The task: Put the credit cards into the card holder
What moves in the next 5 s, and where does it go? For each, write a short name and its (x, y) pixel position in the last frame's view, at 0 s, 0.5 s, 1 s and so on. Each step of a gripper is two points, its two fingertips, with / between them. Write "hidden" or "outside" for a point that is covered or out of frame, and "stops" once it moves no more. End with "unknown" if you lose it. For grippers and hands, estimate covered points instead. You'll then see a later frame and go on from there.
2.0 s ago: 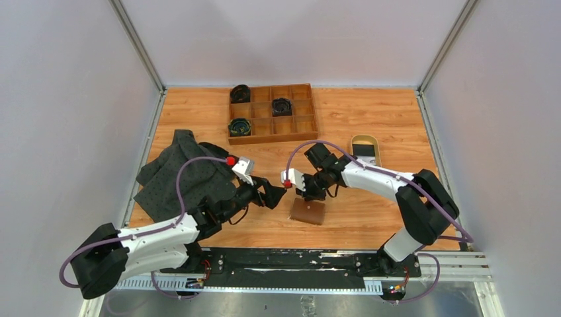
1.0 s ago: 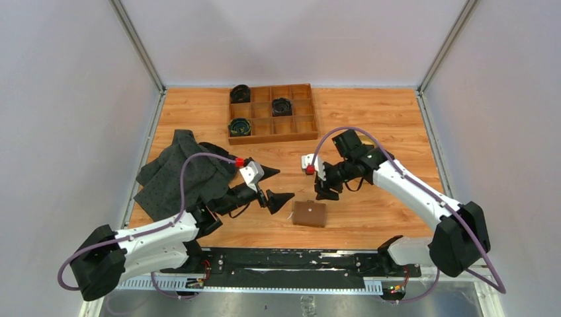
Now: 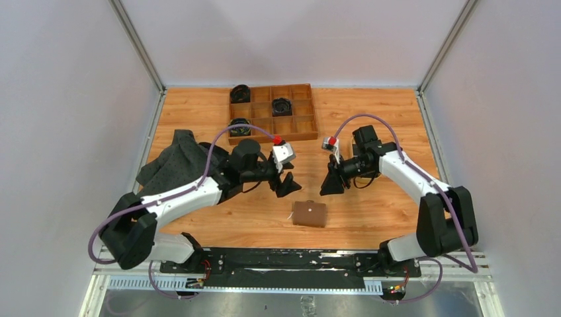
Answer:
robot's left gripper: (294, 169)/(302, 188) (300, 184)/(304, 200) (297, 183)/(301, 199) (305, 183)/(307, 200) (311, 190)/(315, 206) (309, 191)/(313, 205) (309, 195)/(311, 204) (311, 199)/(311, 199) (310, 203)/(310, 203) (308, 207)/(308, 207) (308, 208)/(308, 208)
robot's right gripper: (320, 193)/(321, 188) (319, 199)/(319, 199) (319, 207)/(319, 207) (319, 207)/(319, 207) (319, 207)/(319, 207) (319, 207)/(319, 207) (319, 207)/(319, 207) (319, 207)/(319, 207) (319, 208)/(319, 208) stops

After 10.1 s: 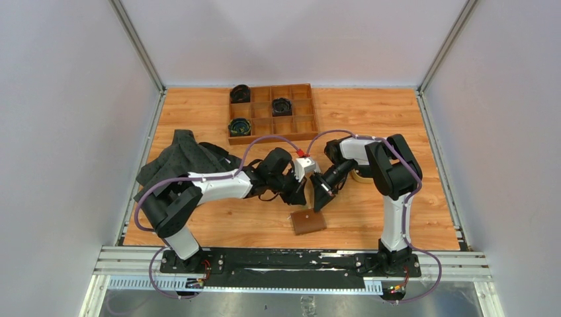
robot's right gripper: (315, 211)/(315, 211) (314, 212)/(314, 212) (314, 212)/(314, 212) (320, 196)/(320, 196) (329, 205)/(327, 193) (328, 223)/(321, 210) (326, 223)/(320, 210) (321, 232)/(312, 220) (321, 230)/(311, 216) (317, 227)/(309, 215) (315, 225)/(307, 214)

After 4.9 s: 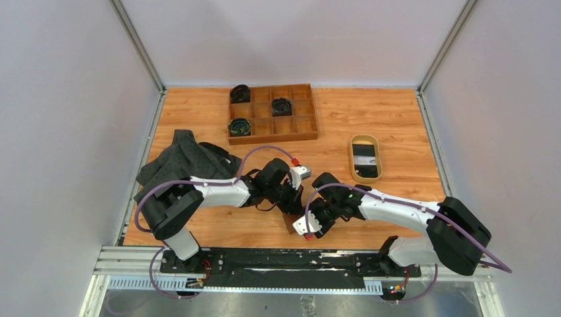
robot's left gripper: (303, 213)/(303, 213) (300, 208)/(303, 212) (291, 202)/(298, 211) (292, 203)/(298, 212) (293, 205)/(297, 210) (296, 207)/(296, 207) (296, 208)/(296, 208) (297, 211)/(297, 211) (298, 214)/(298, 214) (296, 199)/(301, 207) (293, 197)/(299, 206)

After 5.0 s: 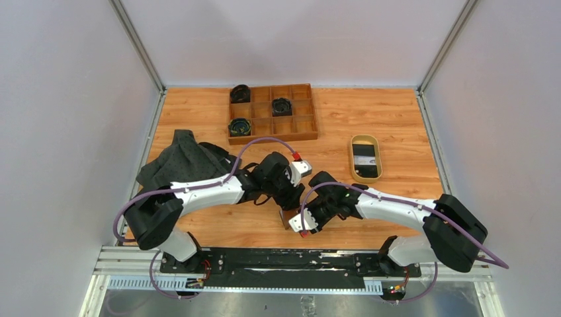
robot's left gripper: (293, 197)/(299, 206) (292, 200)/(298, 208) (293, 202)/(296, 207) (296, 203)/(296, 203) (295, 201)/(297, 204) (292, 198)/(297, 203) (294, 200)/(295, 201) (295, 200)/(295, 200) (298, 202)/(298, 202) (299, 205)/(299, 205) (300, 207)/(300, 207)

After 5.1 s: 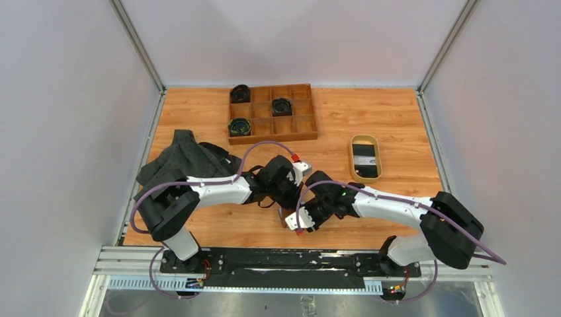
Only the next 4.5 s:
robot's right gripper: (309, 220)/(305, 213) (314, 228)/(306, 215) (315, 235)/(307, 221) (311, 230)/(304, 217) (308, 227)/(302, 215) stops

